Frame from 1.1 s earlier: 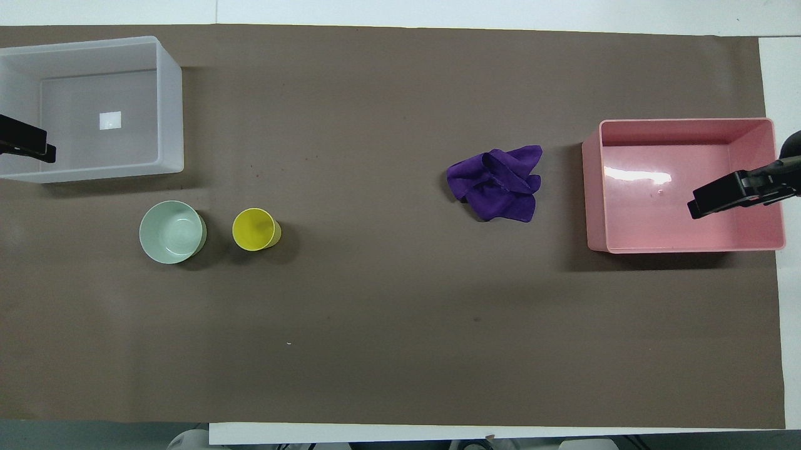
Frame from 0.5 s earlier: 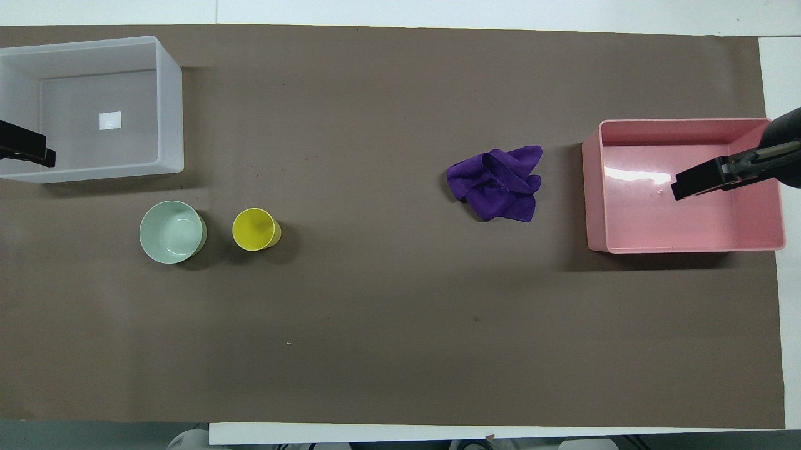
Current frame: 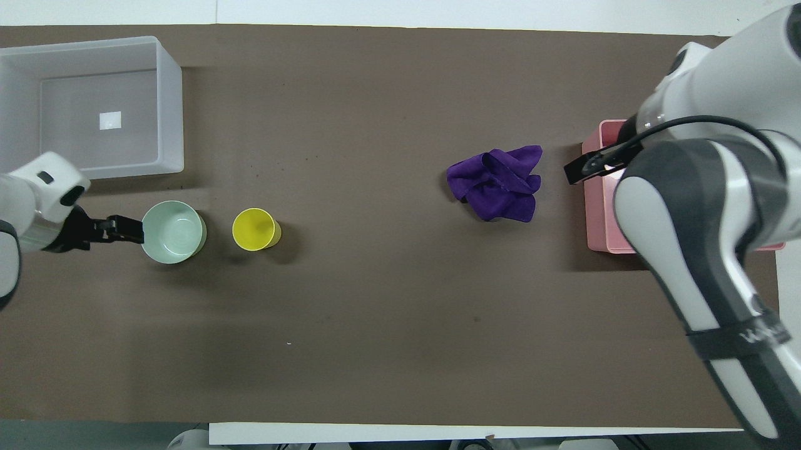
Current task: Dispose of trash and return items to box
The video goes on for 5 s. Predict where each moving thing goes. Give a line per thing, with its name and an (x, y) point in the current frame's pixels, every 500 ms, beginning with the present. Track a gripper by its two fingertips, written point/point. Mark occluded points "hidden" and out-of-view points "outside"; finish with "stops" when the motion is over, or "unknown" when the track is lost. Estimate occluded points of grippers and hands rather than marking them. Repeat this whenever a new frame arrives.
pale green bowl: (173, 233) (167, 243) (173, 243) (158, 229) (130, 185) (105, 102) (116, 98) stops
yellow cup: (257, 230) (257, 230) (257, 230) (257, 230) (257, 230) (257, 230) (257, 230) (257, 230) (257, 230) (256, 230) (242, 215)
purple cloth: (497, 183) (497, 182) (495, 180) (497, 177) (510, 173) (539, 169) (625, 176) (678, 189) (666, 200) (650, 207) (650, 207)
robot's left gripper: (135, 235)/(84, 241) (166, 257)/(137, 263) (152, 249)/(146, 250) (130, 235)/(128, 236) (73, 191)/(71, 191) (51, 90)/(50, 91) (93, 112)/(89, 114) (74, 91)/(35, 111) (198, 184)/(149, 198) (244, 232)/(211, 242) (229, 227)/(228, 227)
robot's right gripper: (628, 159)/(574, 177) (542, 156)/(497, 171) (522, 156)/(483, 170) (504, 164)/(495, 167) (506, 158)/(503, 159) (535, 157)/(532, 158) (642, 156)/(637, 157) (709, 176)/(705, 177) (673, 186)/(666, 187) (696, 179)/(650, 189) (692, 170)/(638, 179)

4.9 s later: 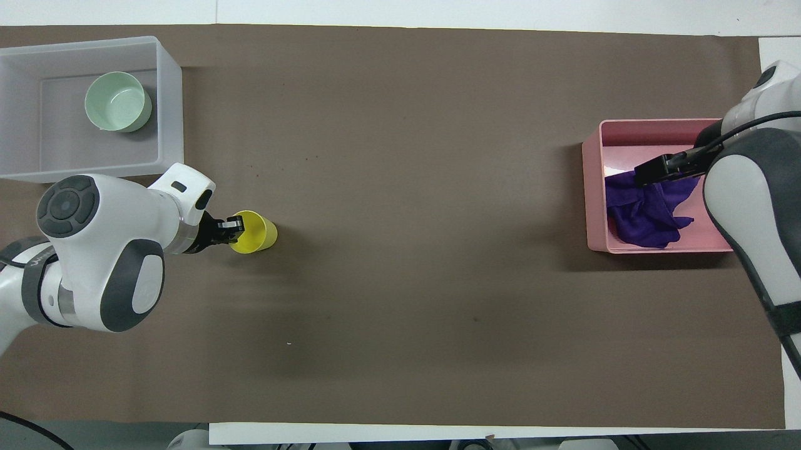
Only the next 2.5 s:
yellow cup: (252, 233) (186, 144) (73, 66) (107, 89) stops
robot's left gripper: (231, 235)/(228, 235) (152, 142)/(150, 143) (51, 77)/(49, 78) (86, 100)/(84, 101) (71, 93)/(33, 113) (67, 145)/(4, 157)
robot's right gripper: (691, 171)/(638, 180) (716, 178)/(655, 186) (733, 196)/(668, 203) (727, 200)/(663, 209) (725, 207)/(662, 216) (732, 208)/(668, 217)

